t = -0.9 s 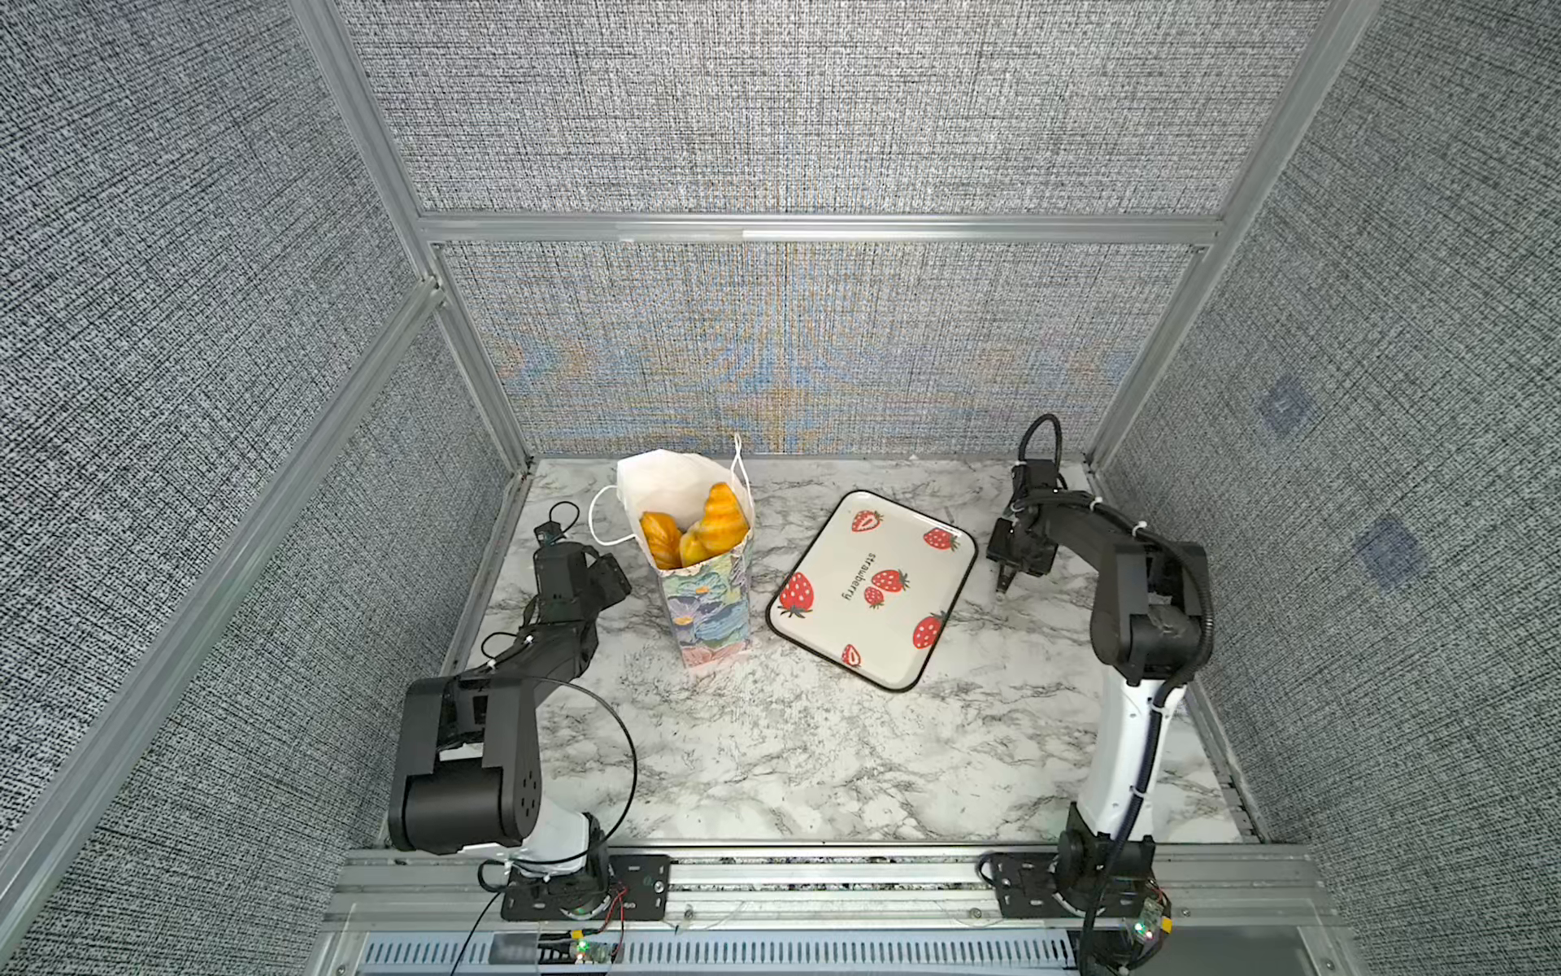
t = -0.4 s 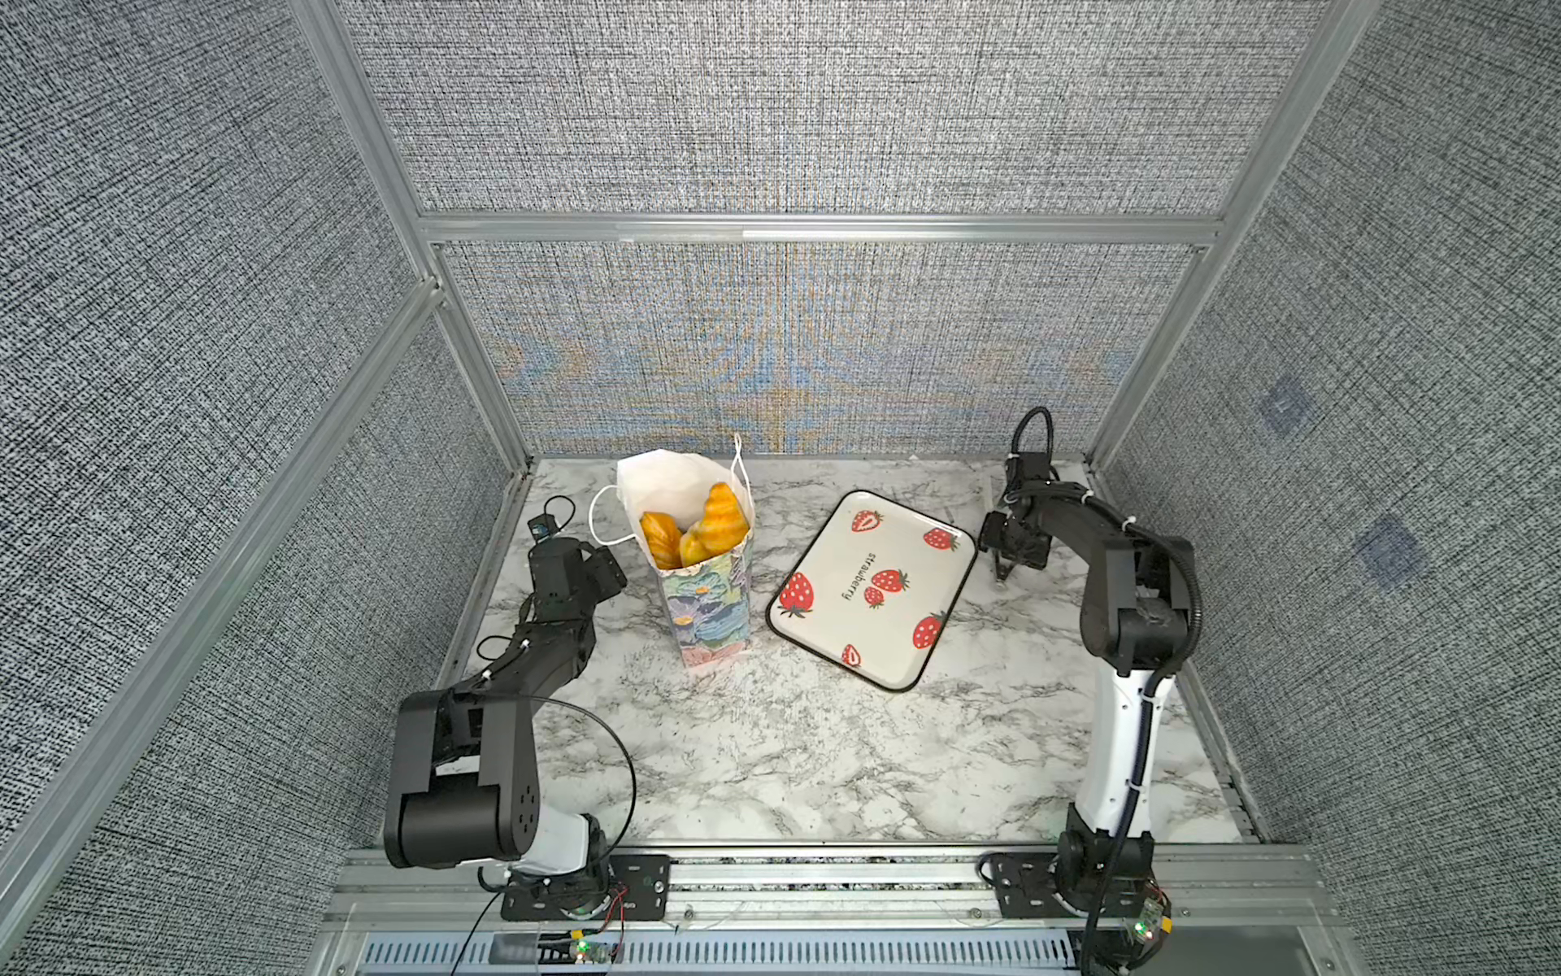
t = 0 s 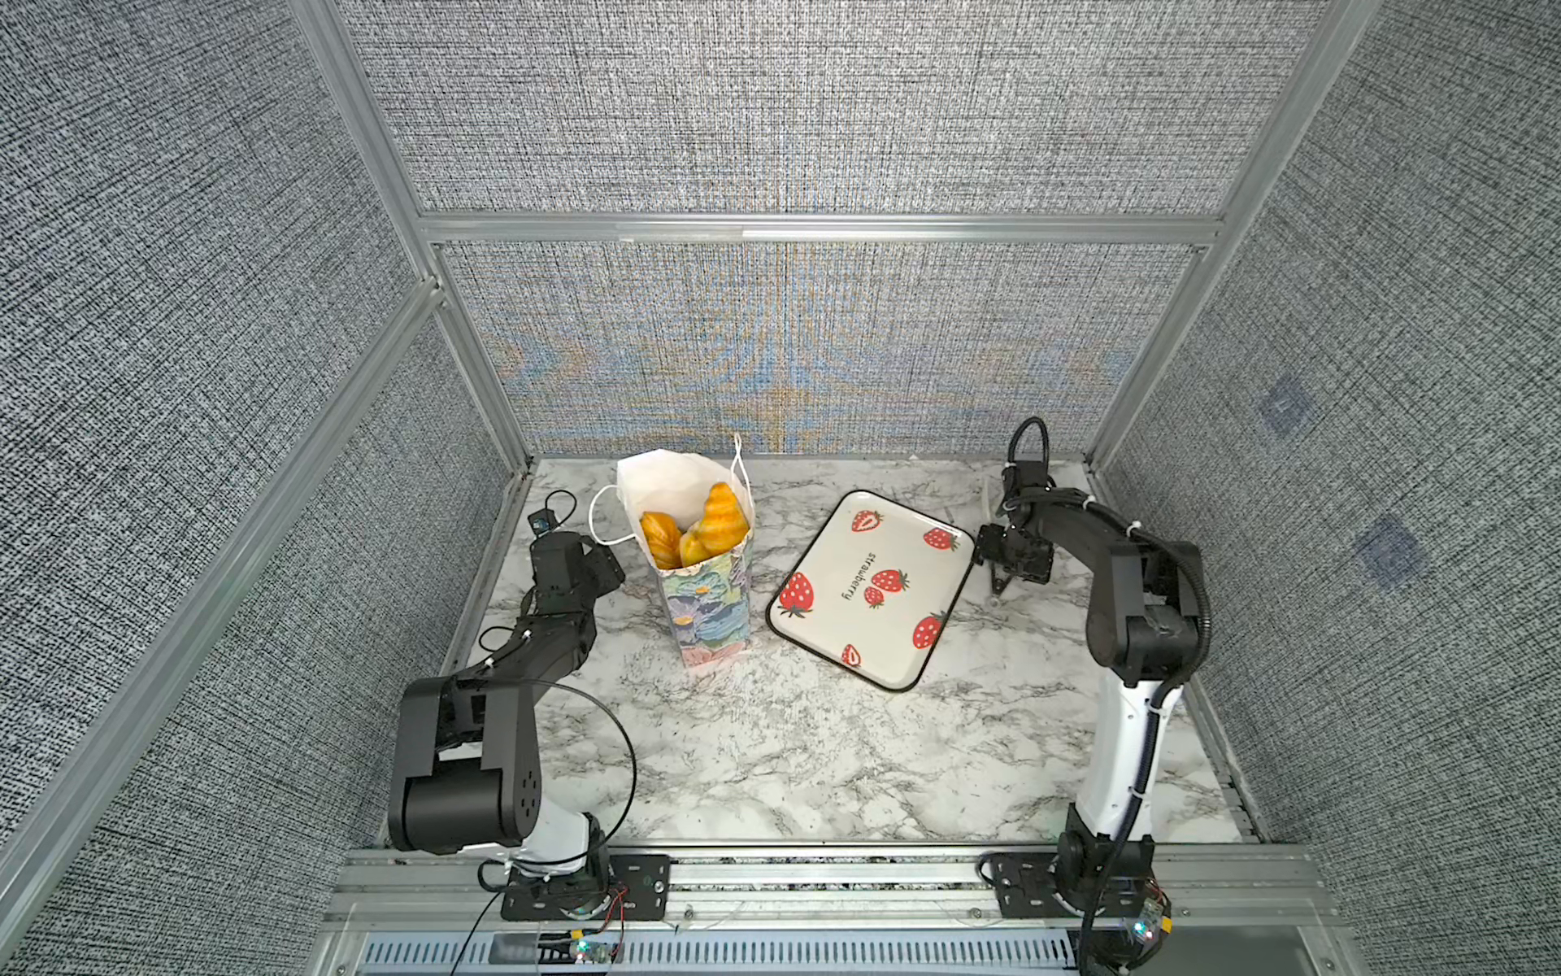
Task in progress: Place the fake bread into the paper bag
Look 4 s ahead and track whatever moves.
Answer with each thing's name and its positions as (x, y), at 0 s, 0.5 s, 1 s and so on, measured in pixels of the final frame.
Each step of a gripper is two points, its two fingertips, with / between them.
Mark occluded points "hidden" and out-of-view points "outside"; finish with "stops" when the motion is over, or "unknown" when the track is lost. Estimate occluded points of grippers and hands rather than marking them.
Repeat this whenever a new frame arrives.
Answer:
left gripper: (573, 539)/(617, 547) (571, 537)/(615, 544) (576, 539)/(622, 544) (575, 560)/(627, 560) (570, 575)/(623, 575) (578, 585)/(631, 585) stops
right gripper: (990, 586)/(1015, 581) (988, 566)/(1024, 566) (990, 539)/(1034, 539) (998, 556)/(1044, 556) (1003, 555)/(1049, 555) (1008, 563)/(1054, 563) (1000, 586)/(1049, 586) stops

